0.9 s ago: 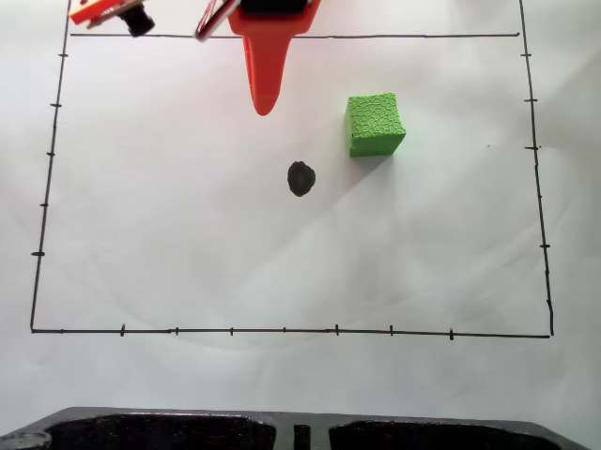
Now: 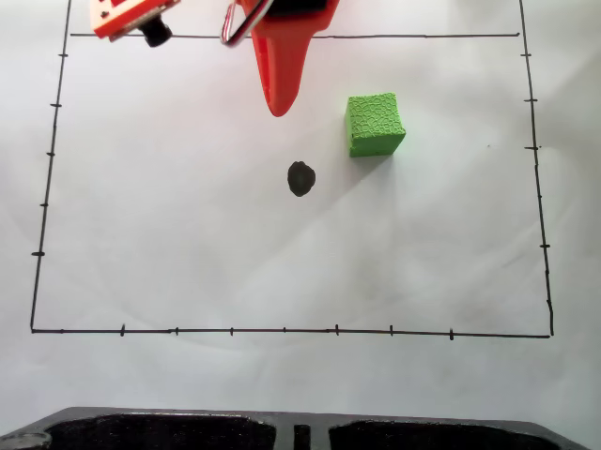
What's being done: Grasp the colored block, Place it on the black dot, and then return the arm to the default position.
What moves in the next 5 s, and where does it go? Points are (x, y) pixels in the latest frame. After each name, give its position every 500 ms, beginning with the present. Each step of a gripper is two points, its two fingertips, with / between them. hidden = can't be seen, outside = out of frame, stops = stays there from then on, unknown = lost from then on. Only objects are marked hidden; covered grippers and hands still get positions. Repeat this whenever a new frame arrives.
green cube: (375, 125) (375, 125) (375, 125) (375, 125) (375, 125) (375, 125) (375, 125) (375, 125) (373, 127) (361, 138) (328, 158)
orange robot gripper: (278, 115)/(279, 111) (291, 105)/(291, 101) (310, 110)/(309, 99) (335, 125)/(331, 103) (359, 139)/(353, 106) (373, 153)/(364, 106) (381, 165)/(367, 103) (384, 170)/(370, 104) (381, 159)/(370, 107) (367, 161)/(358, 119) (333, 183)/(328, 139)

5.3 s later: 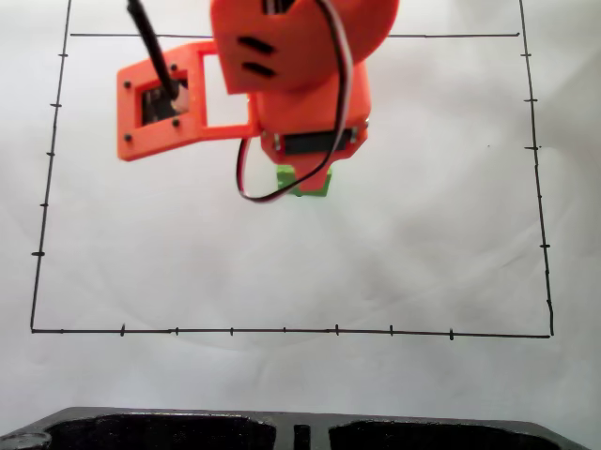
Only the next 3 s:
green cube: (304, 165) (300, 176) stops
orange robot gripper: (309, 191)/(306, 146) (306, 202)/(303, 157) (306, 203)/(303, 159) (324, 211)/(309, 151) (333, 206)/(310, 137) (306, 147)/(293, 104) (279, 87)/(276, 72)

